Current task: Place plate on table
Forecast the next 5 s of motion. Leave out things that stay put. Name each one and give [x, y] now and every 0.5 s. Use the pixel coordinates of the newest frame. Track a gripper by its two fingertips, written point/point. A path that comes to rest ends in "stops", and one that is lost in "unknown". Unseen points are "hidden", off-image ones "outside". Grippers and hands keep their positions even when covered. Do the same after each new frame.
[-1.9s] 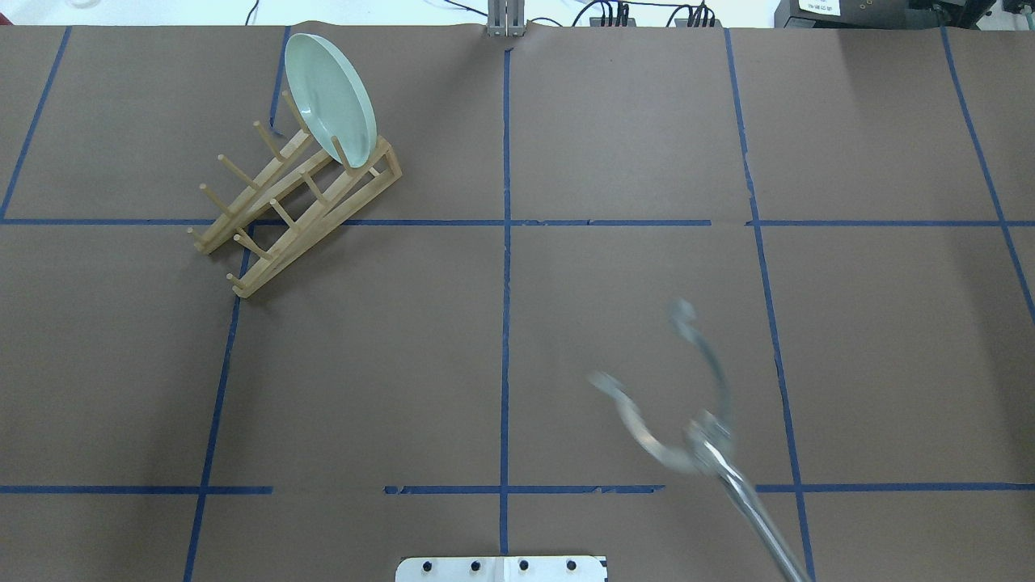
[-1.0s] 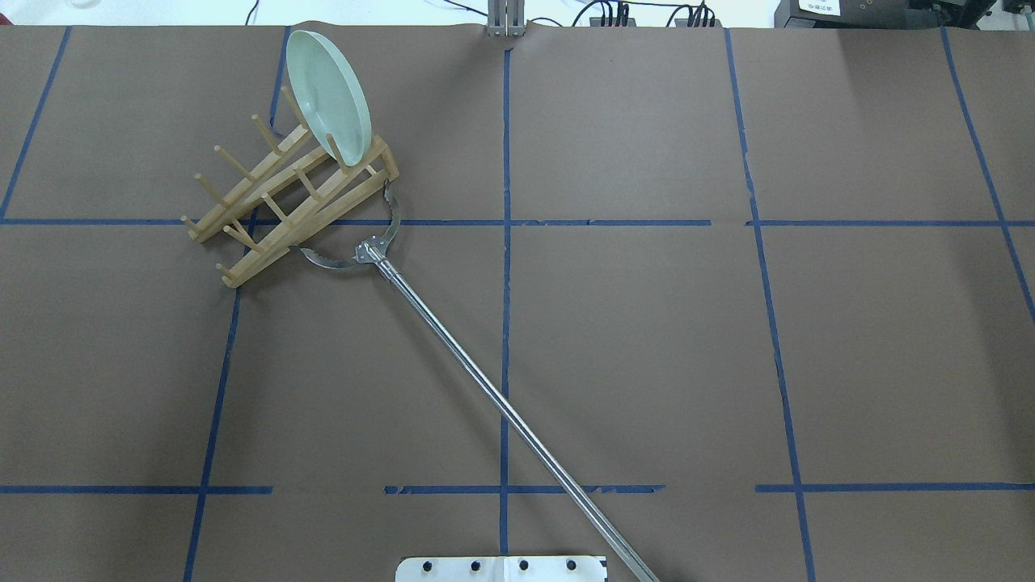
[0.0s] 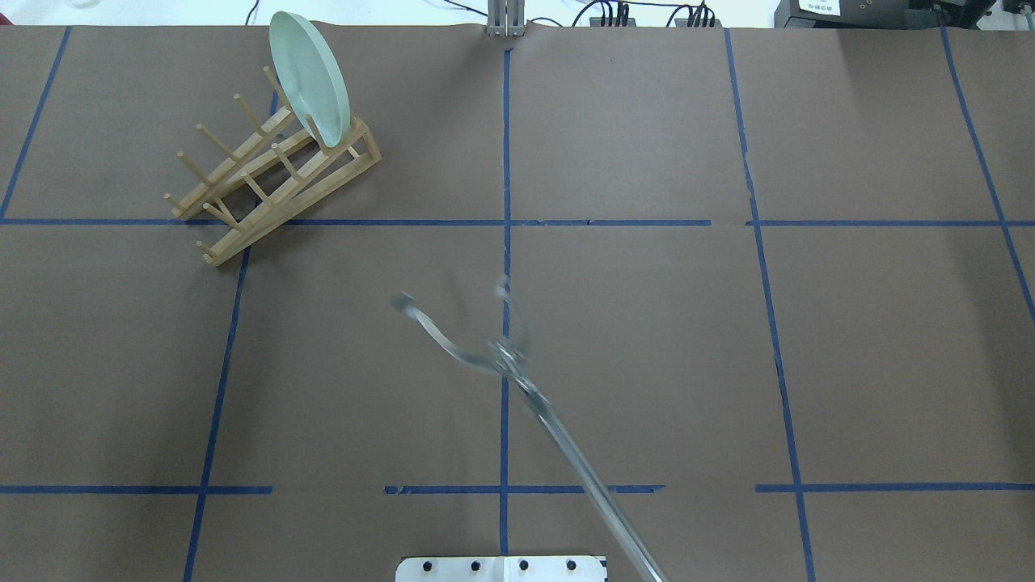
pale green plate: [310, 79] [310, 79] [310, 79] [310, 79] [310, 79] [310, 79] [311, 79] [312, 75] [301, 54] [293, 93] [297, 198]
robot's left gripper: outside outside outside [91, 98]/[137, 56] [237, 77]/[260, 28] [287, 49]/[306, 1] [306, 60]/[322, 26] [318, 39]/[318, 38] [305, 3]/[306, 2] [274, 5]/[274, 3] [326, 136]/[327, 135]

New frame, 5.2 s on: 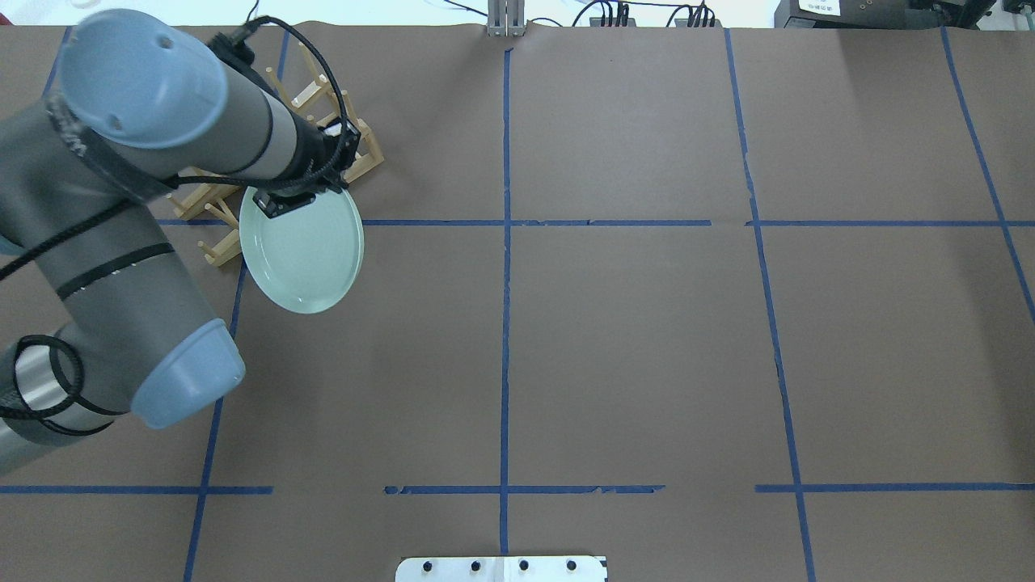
pale green plate: [302, 243] [325, 291] [345, 304] [365, 356] stops
robot's left gripper: [338, 182]/[339, 180] [377, 247]/[378, 246] [404, 282]/[406, 282] [407, 327]/[426, 323] [302, 213]/[374, 204] [105, 83]/[179, 91] outside outside outside outside outside

